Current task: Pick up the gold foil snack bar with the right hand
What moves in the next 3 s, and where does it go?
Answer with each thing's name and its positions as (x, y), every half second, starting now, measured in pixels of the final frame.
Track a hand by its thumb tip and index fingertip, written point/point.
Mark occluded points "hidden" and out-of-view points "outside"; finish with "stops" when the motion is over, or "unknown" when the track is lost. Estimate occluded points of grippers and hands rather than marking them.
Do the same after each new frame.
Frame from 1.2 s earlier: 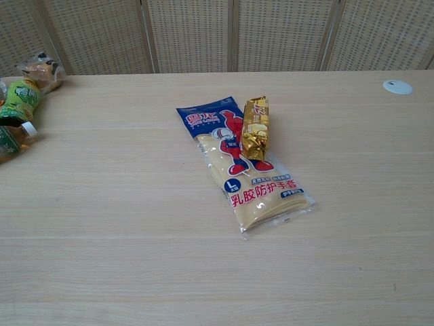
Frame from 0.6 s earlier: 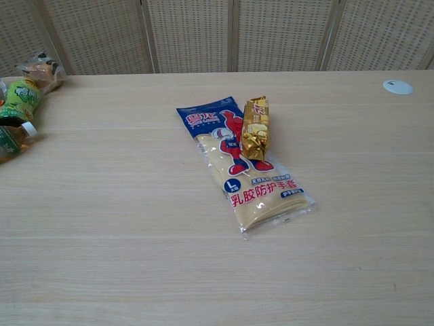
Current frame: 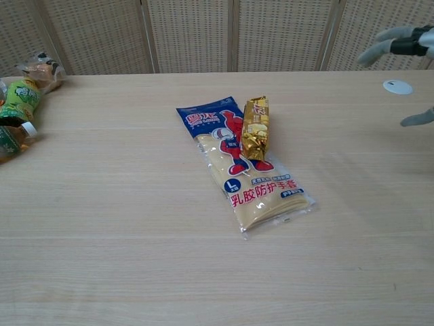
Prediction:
gold foil snack bar: (256, 128) (256, 128) (256, 128) (256, 128) (262, 132) (273, 133) (270, 96)
right robot hand: (401, 124)/(359, 62) (334, 139)/(283, 84) (289, 142)/(234, 97) (279, 140)/(230, 108) (282, 146)/(243, 128) (284, 143)/(257, 135) (284, 104)/(257, 92)

